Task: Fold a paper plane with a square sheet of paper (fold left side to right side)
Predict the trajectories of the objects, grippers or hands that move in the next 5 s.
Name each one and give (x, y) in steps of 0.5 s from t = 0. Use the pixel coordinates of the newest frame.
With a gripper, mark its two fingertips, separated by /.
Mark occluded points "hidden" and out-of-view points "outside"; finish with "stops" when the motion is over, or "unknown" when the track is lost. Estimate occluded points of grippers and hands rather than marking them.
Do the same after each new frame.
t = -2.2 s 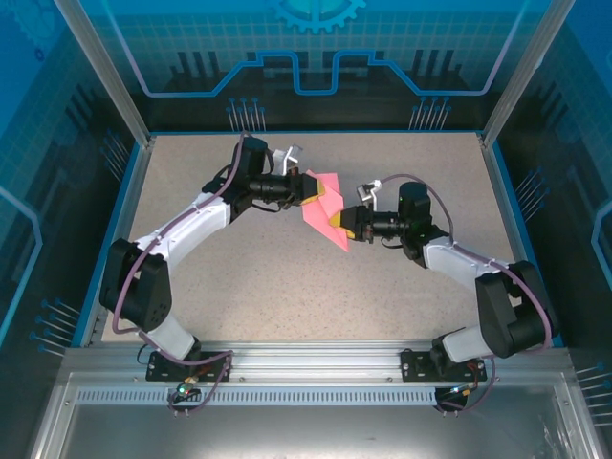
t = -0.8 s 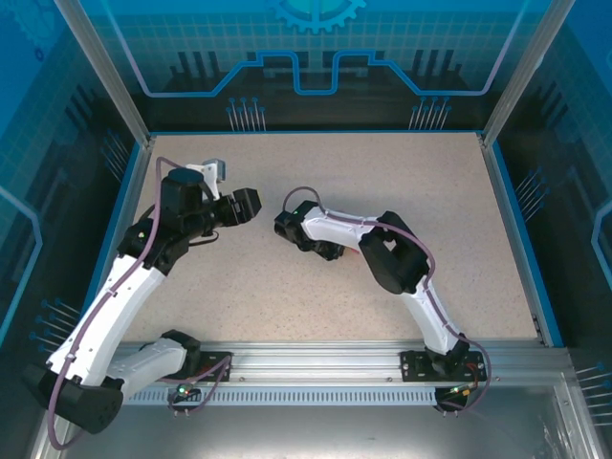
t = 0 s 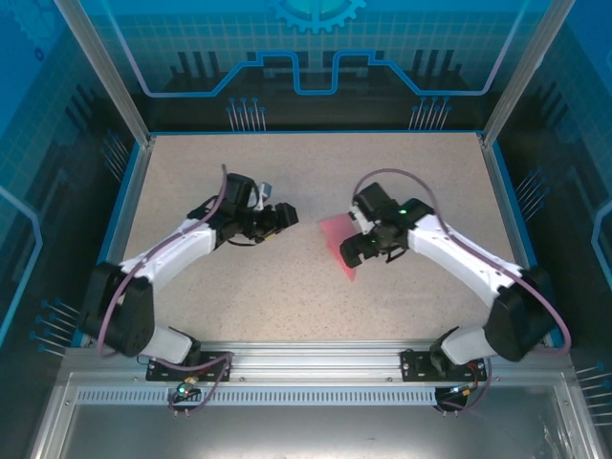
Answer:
pink paper: (343, 242) (344, 243) (344, 243) (335, 246) (332, 248) (334, 250) stops
robot's left gripper: (280, 230)/(297, 221) (318, 237)/(334, 229) (334, 234)/(336, 233) (320, 234)/(320, 234) (323, 236)/(323, 236) (325, 241)/(325, 241) (323, 243)/(328, 241) (323, 244)/(337, 249) (339, 269)/(356, 282) (336, 269)/(346, 279) (337, 273)/(340, 275)
robot's right gripper: (350, 257)/(381, 243) (366, 239)/(393, 241) (364, 238)/(386, 242) (352, 226)/(360, 230) (341, 222)/(346, 226) (341, 225)/(343, 227) (343, 231)/(343, 231) stops

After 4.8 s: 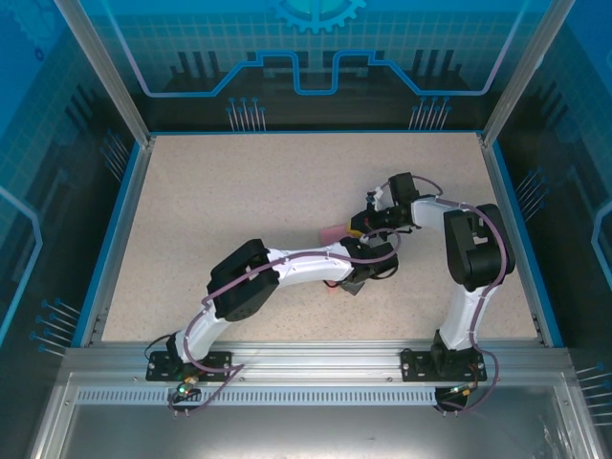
pink paper: (336, 254) (335, 254) (335, 256) (334, 258) (330, 258) (325, 256) (320, 256) stops
robot's left gripper: (336, 272)/(342, 277) (339, 274)/(339, 274) (339, 270)/(339, 270) (337, 278)/(337, 278) (332, 275)/(332, 275) (326, 273)/(326, 273) (324, 272)/(324, 272) (319, 273)/(319, 273) (318, 273)/(318, 273) (315, 272)/(318, 270) (304, 257)/(312, 251)
robot's right gripper: (347, 231)/(347, 231) (347, 232)/(347, 232) (362, 206)/(372, 215) (366, 223)/(377, 232) (353, 237)/(365, 244) (343, 244)/(354, 249) (333, 253)/(344, 258) (325, 252)/(336, 256) (320, 250)/(330, 253) stops

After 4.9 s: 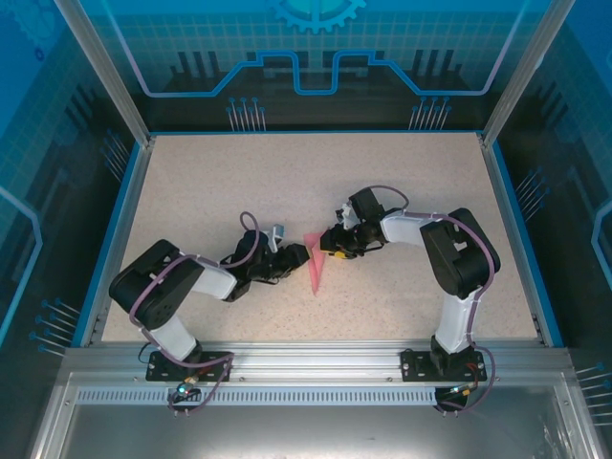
robot's left gripper: (303, 260)/(311, 255) (310, 255)/(316, 250) (312, 255)/(312, 255) stops
robot's right gripper: (320, 250)/(330, 254) (320, 250)/(330, 254) (319, 247)/(331, 252) (312, 231)/(328, 239) (311, 233)/(327, 241) (309, 233)/(327, 241) (308, 234)/(327, 241) (314, 233)/(331, 238) (318, 235)/(321, 237) (319, 240)/(323, 241) (322, 244)/(326, 245)

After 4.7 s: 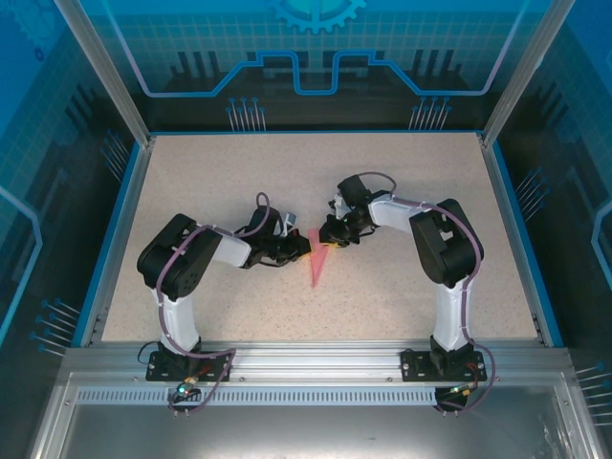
robot's left gripper: (312, 250)/(312, 250) (313, 250)/(313, 250) (308, 240)/(311, 238) (321, 261)/(323, 260) (321, 269)/(323, 268) (322, 274)/(324, 272) stops
robot's right gripper: (321, 243)/(325, 244) (324, 245)/(326, 246) (325, 246)/(325, 246) (325, 246)/(325, 246) (325, 246)/(325, 246) (324, 246)/(324, 246) (323, 245)/(323, 245) (321, 256)/(321, 256) (322, 255)/(322, 255) (329, 240)/(329, 240) (338, 225)/(338, 225)

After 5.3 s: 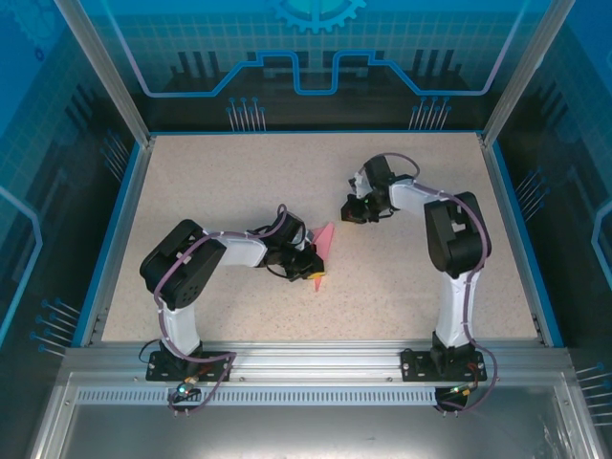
robot's left gripper: (323, 274)/(323, 274) (323, 274)/(323, 274) (323, 270)/(326, 268) (324, 280)/(328, 278) (322, 284)/(326, 281) (321, 284)/(325, 282) (320, 286)/(324, 284) (318, 287)/(321, 286) (312, 290)/(312, 290) (321, 276)/(323, 275) (315, 289)/(316, 289)
robot's right gripper: (342, 220)/(342, 220) (319, 245)/(319, 245) (321, 249)/(321, 249) stops

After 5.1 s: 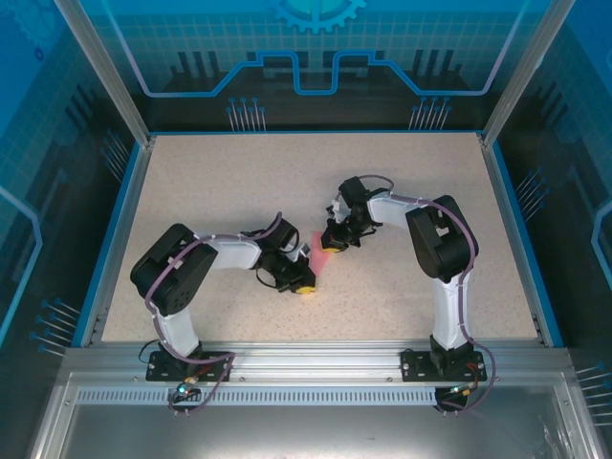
pink paper: (320, 254) (323, 252) (323, 252) (320, 251) (312, 244) (328, 251) (348, 258) (349, 258) (346, 258) (342, 259) (347, 222)
robot's left gripper: (314, 291)/(315, 291) (303, 291)/(306, 290) (279, 252)/(293, 247) (266, 252)/(282, 247) (263, 253)/(280, 247) (253, 251)/(273, 243) (252, 253)/(273, 245) (252, 253)/(274, 245) (253, 251)/(275, 243) stops
robot's right gripper: (324, 251)/(324, 251) (323, 245)/(328, 246) (318, 239)/(338, 239) (319, 257)/(333, 256) (326, 249)/(326, 249) (338, 265)/(338, 265) (359, 261)/(368, 260) (350, 258)/(368, 258) (344, 271)/(357, 272) (339, 272)/(347, 272) (344, 240)/(344, 240)

